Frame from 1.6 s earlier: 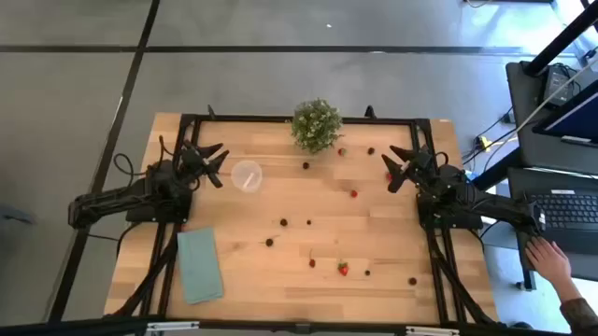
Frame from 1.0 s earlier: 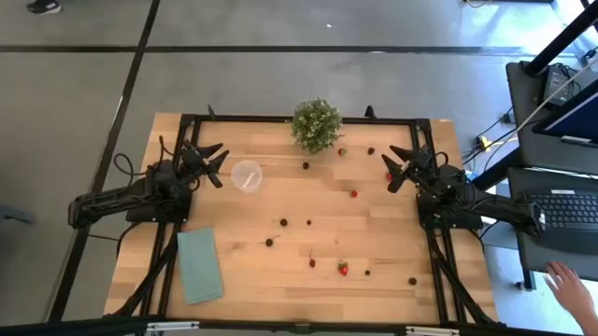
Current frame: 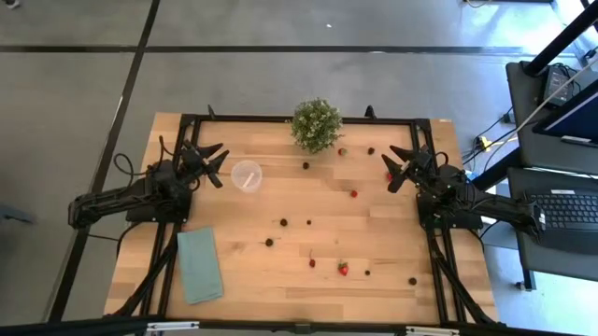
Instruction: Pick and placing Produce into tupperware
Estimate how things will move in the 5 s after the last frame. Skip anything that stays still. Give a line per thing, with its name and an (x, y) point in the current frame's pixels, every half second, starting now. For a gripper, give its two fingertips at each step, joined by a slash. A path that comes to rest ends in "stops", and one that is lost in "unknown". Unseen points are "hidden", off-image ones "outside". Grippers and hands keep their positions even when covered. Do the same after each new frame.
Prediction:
robot's left gripper: (223, 145)/(228, 151) (223, 145)/(228, 151) (223, 145)/(228, 151) (223, 145)/(228, 151) (223, 145)/(228, 151) (224, 145)/(230, 154) (221, 141)/(228, 151) (221, 137)/(226, 152) (259, 164)/(259, 181) (282, 211)/(282, 228) (278, 237)/(279, 253)

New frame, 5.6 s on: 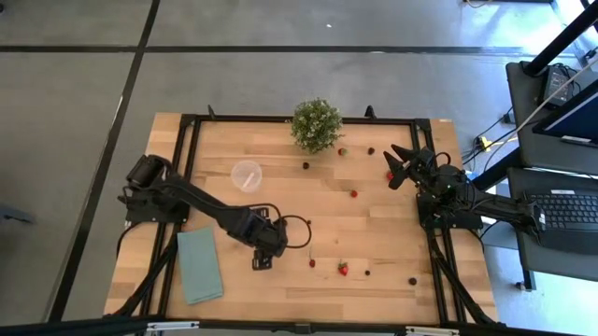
robot's left gripper: (269, 234)/(270, 249) (271, 232)/(272, 246) (268, 232)/(269, 245) (271, 234)/(272, 247) (270, 235)/(271, 245) (269, 238)/(270, 244) (273, 237)/(274, 243) (259, 182)/(262, 187) (245, 162)/(248, 167) (247, 170)/(250, 175) (248, 171)/(251, 177)

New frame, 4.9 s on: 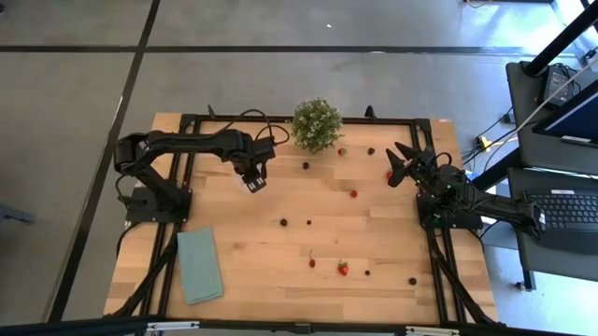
robot's left gripper: (248, 171)/(251, 177) (249, 169)/(252, 174) (282, 188)/(282, 194) (285, 211)/(285, 224) (286, 220)/(287, 234) (284, 213)/(285, 227) (284, 215)/(285, 229) (285, 216)/(286, 229) (285, 219)/(286, 229) (283, 222)/(283, 228) (275, 213)/(275, 218)

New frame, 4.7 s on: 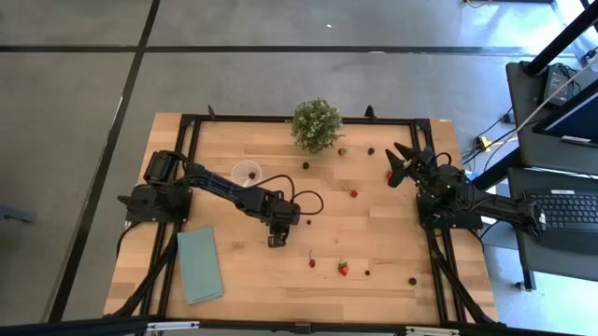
robot's left gripper: (282, 223)/(283, 228) (268, 192)/(269, 198) (248, 164)/(251, 170) (250, 166)/(253, 173) (252, 164)/(254, 170) (282, 178)/(282, 187) (308, 208)/(309, 225) (319, 217)/(321, 231) (308, 218)/(312, 231) (308, 211)/(311, 224) (311, 217)/(314, 229)

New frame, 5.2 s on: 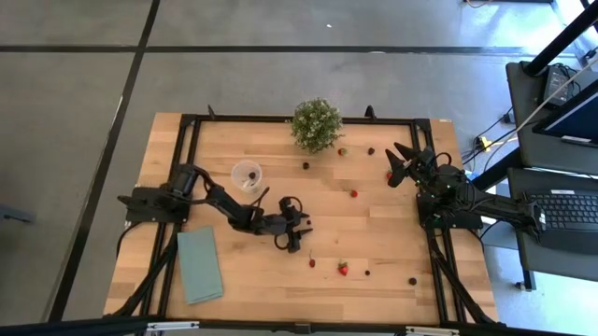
blueberry: (308, 222) (308, 222) (309, 221) (309, 221) (295, 200) hidden hidden hidden hidden hidden (256, 178)
robot's left gripper: (310, 217)/(312, 229) (311, 217)/(313, 229) (310, 220)/(311, 226) (310, 222)/(311, 225) (300, 201)/(301, 203) (256, 169)/(258, 171) (245, 168)/(246, 169) (250, 172)/(252, 174) (252, 172)/(255, 176) (246, 166)/(250, 171) (270, 137)/(274, 145)

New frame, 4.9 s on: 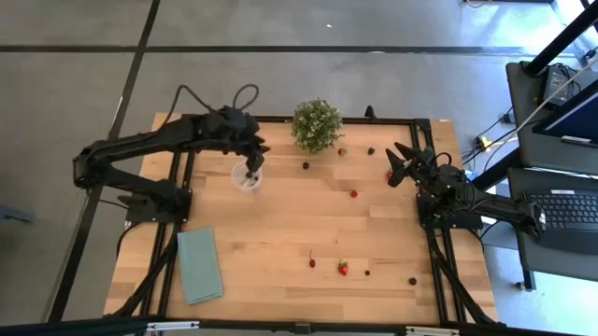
robot's left gripper: (265, 141)/(269, 148) (292, 133)/(298, 149) (309, 162)/(314, 177) (304, 164)/(313, 178) (300, 164)/(312, 173) (303, 166)/(316, 174) (301, 168)/(314, 174) (302, 171)/(315, 177) (302, 170)/(315, 177) (301, 168)/(314, 175) (299, 164)/(312, 170)

